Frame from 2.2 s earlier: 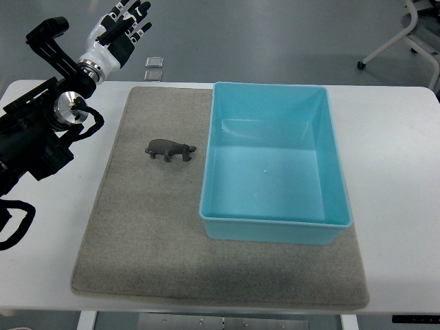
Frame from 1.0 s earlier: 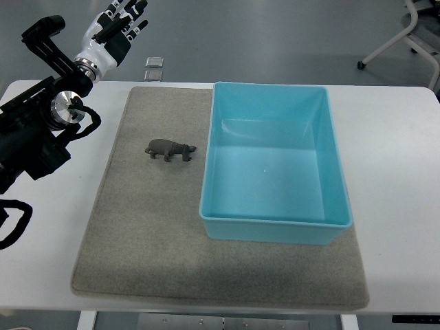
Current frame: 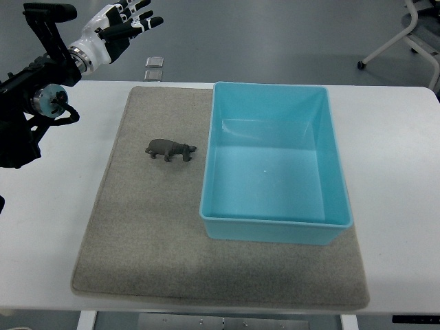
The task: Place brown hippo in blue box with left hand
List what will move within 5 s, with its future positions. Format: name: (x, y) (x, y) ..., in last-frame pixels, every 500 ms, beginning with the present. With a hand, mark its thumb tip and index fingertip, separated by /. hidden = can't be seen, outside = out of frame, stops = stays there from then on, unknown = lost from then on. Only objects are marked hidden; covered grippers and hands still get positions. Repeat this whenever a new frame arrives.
black and white robot hand: (162, 21)/(149, 1) (183, 63)/(182, 21) (182, 107)/(198, 61) (168, 132)/(196, 90) (161, 150)/(195, 113) (156, 157)/(192, 122) (159, 162)/(193, 128) (157, 162)/(193, 129) (161, 158)/(190, 134) (163, 153)/(182, 142) (165, 153)/(181, 145)

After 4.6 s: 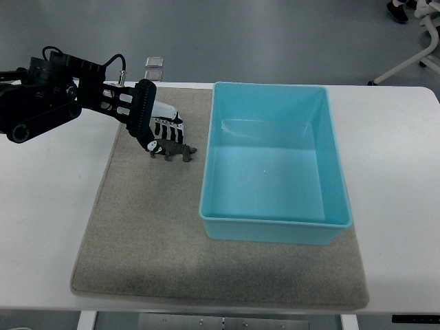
brown toy hippo: (170, 149) (171, 150) (171, 121) (177, 77) (193, 61) (233, 91) (263, 128) (263, 150) (260, 170) (259, 178) (259, 178)
black and white robot hand: (164, 152)/(181, 144) (165, 153)/(181, 145) (161, 123)/(180, 115) (166, 81)/(185, 69) (180, 67)/(202, 53) (217, 96)/(242, 83) (246, 132)/(272, 120) (247, 153)/(272, 143) (249, 162)/(273, 148) (245, 135)/(270, 99) (234, 88)/(255, 25)

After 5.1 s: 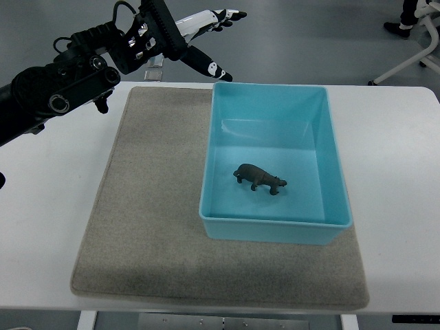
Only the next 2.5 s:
black and white robot hand: (231, 80)/(246, 14) (193, 28)/(177, 0) (171, 13)/(154, 0) (163, 31)/(149, 21) (147, 46)/(164, 33) (143, 45)/(161, 32)

